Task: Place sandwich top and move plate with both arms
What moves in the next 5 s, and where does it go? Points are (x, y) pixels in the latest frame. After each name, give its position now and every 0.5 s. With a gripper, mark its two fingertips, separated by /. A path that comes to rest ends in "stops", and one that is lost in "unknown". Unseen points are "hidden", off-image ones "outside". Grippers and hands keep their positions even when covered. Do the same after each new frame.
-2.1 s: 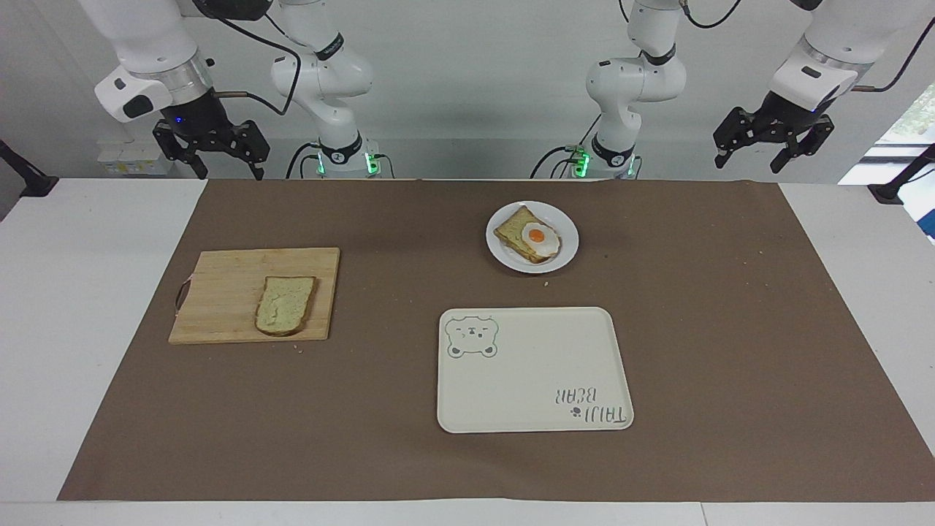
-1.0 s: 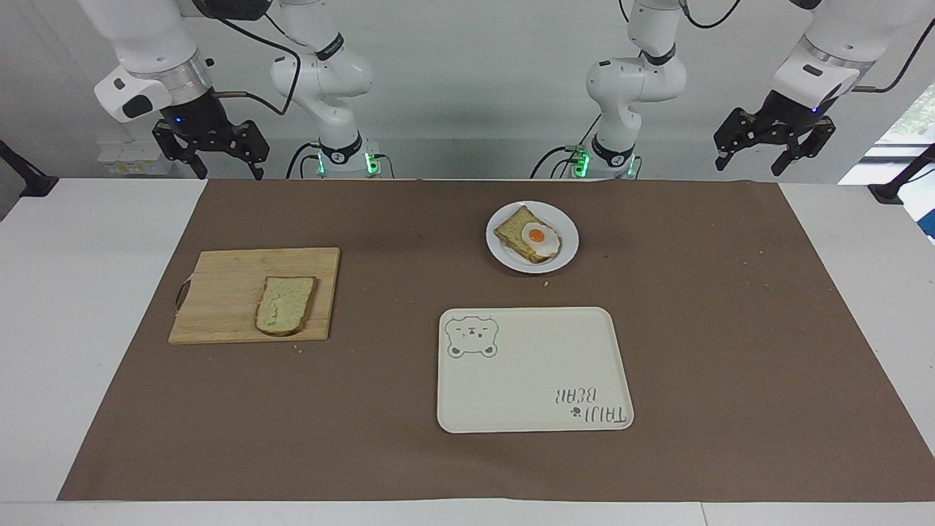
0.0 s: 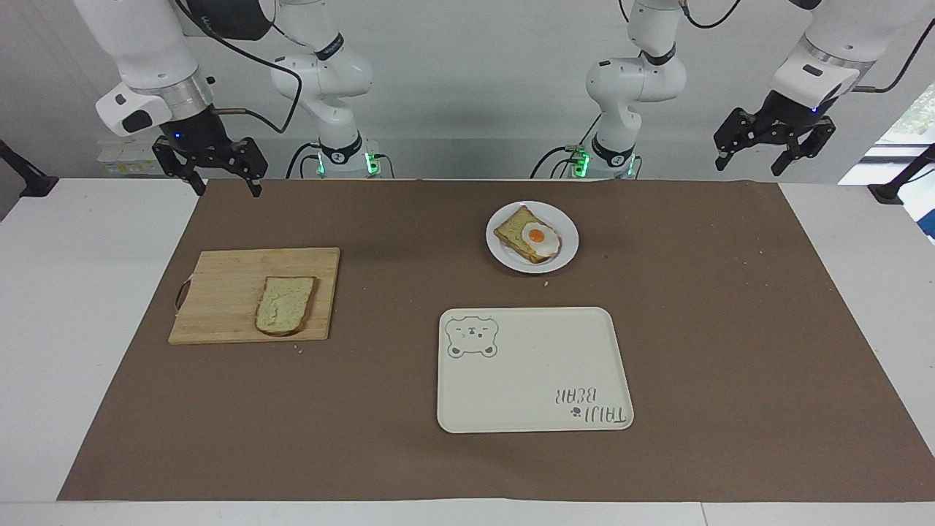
plain bread slice: (286, 304) (286, 304) (286, 304) (286, 304) (286, 304) (286, 304) (285, 306) (286, 307) (290, 302) (294, 272) (344, 243)
robot's right gripper: (204, 192)/(256, 194) (212, 228)/(261, 230) (212, 277)/(257, 278) (224, 298)/(266, 298) (238, 312)/(277, 311) (245, 313)/(275, 312) (257, 314)/(265, 314) (261, 315)/(265, 315) (266, 301)/(270, 300) (277, 269)/(281, 267) (320, 250)/(324, 249)

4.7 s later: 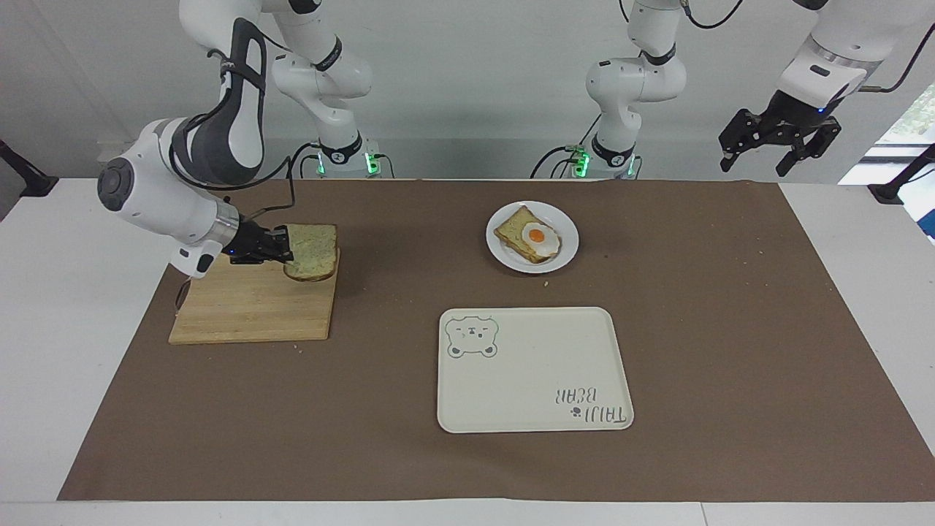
plain bread slice: (310, 251) (372, 236) (434, 228) (489, 224) (518, 223) (534, 226) (536, 229) (533, 233) stops
robot's left gripper: (727, 168)/(780, 171) (727, 168)/(779, 171) (727, 168)/(779, 171) (727, 168)/(779, 171) (727, 168)/(779, 171) (727, 168)/(779, 171) (727, 168)/(779, 171) (726, 168)/(778, 171) (722, 168)/(774, 172) (696, 168)/(742, 178) (660, 191)/(697, 205)
robot's right gripper: (289, 259)/(292, 257) (351, 243)/(355, 242) (413, 238)/(417, 236) (468, 229)/(472, 228) (503, 227)/(506, 226) (522, 231)/(525, 229) (516, 238)/(520, 237) (510, 243)/(519, 240) (475, 261)/(511, 252) (426, 273)/(467, 264) (359, 254)/(403, 249)

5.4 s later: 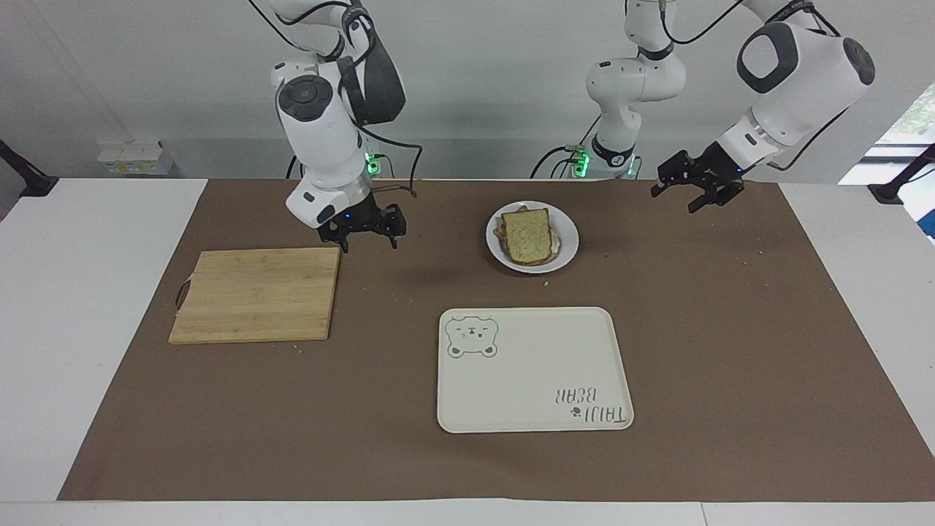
plain bread slice: (527, 235) (527, 235) (527, 235) (527, 235) (524, 231) (519, 225) (532, 239) (561, 273) (547, 347) (529, 373) (526, 374)
white round plate: (532, 237) (532, 237) (532, 237) (532, 237) (529, 235) (524, 232) (538, 243) (565, 279) (552, 352) (534, 377) (530, 377)
toast with fried egg: (529, 235) (529, 235) (529, 235) (529, 235) (525, 235) (519, 234) (531, 242) (556, 278) (543, 349) (525, 375) (522, 376)
robot's left gripper: (640, 200)/(673, 213) (591, 220)/(618, 233) (576, 220)/(595, 235) (564, 222)/(580, 237) (561, 225)/(568, 232) (560, 224)/(561, 225) (573, 229)/(574, 230) (604, 263)/(604, 264) (593, 332)/(593, 333) (568, 347)/(569, 348) (569, 335)/(576, 339)
robot's right gripper: (315, 231)/(360, 230) (258, 217)/(304, 218) (230, 200)/(279, 203) (217, 189)/(268, 192) (205, 167)/(259, 169) stops

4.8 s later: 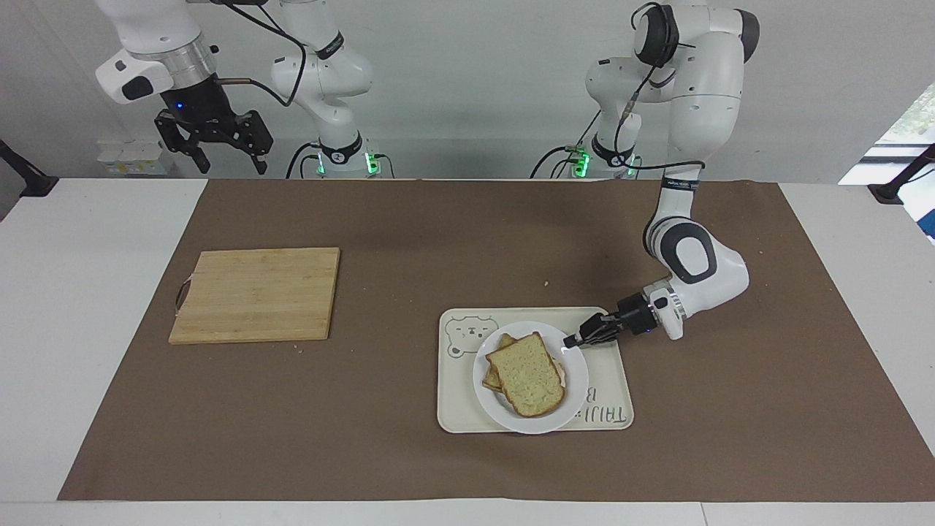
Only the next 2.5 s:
robot's left gripper: (564, 341)/(568, 344) (594, 319)/(614, 322) (649, 279)/(687, 284) (733, 206)/(785, 207) (762, 187)/(818, 190) (749, 178)/(803, 183)

